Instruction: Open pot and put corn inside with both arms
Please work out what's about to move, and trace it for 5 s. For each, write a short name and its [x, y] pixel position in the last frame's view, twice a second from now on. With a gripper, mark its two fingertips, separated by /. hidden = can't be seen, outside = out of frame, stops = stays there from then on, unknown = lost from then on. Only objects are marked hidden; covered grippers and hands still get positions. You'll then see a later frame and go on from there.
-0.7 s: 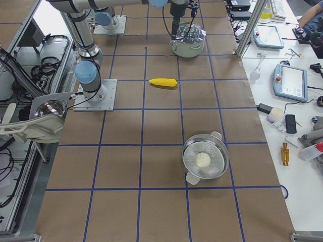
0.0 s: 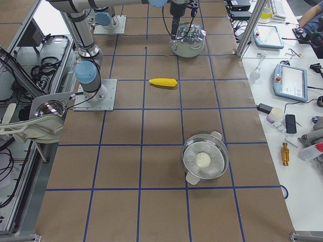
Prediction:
glass pot lid: [189, 32] [189, 32] [189, 32] [189, 32] [189, 32] [189, 32] [189, 32] [189, 32] [189, 32] [189, 26] [189, 16]
left gripper: [174, 39]/[174, 36] [174, 39]/[174, 36] [174, 39]/[174, 36] [174, 39]/[174, 36] [174, 40]/[174, 36] [173, 42]/[173, 39] [169, 51]/[170, 47] [167, 63]/[168, 59] [166, 76]/[167, 72] [165, 82]/[166, 77] [165, 84]/[166, 79]
right gripper: outside outside outside outside outside outside [194, 24]/[194, 21] [193, 26]/[193, 23] [191, 30]/[191, 26] [191, 24]/[191, 21] [190, 13]/[190, 10]

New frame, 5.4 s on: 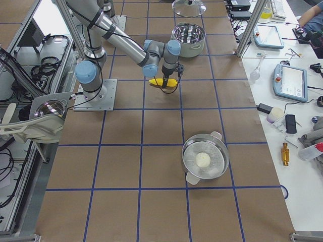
yellow corn cob: [163, 82] [172, 69] [180, 56] [185, 44] [189, 32] [190, 31] [188, 38] stops
glass pot lid: [189, 8] [185, 10] [181, 13] [180, 13] [180, 13] [180, 13] [180, 13] hidden hidden hidden hidden
left gripper: [165, 86]/[165, 81] [173, 73]/[174, 68] [182, 59]/[183, 54] [187, 47]/[188, 43] [191, 35]/[191, 31] [192, 30]/[192, 25] [192, 29]/[192, 25] [190, 36]/[190, 31] [188, 43]/[188, 39] [181, 47]/[182, 43] [173, 48]/[174, 44]

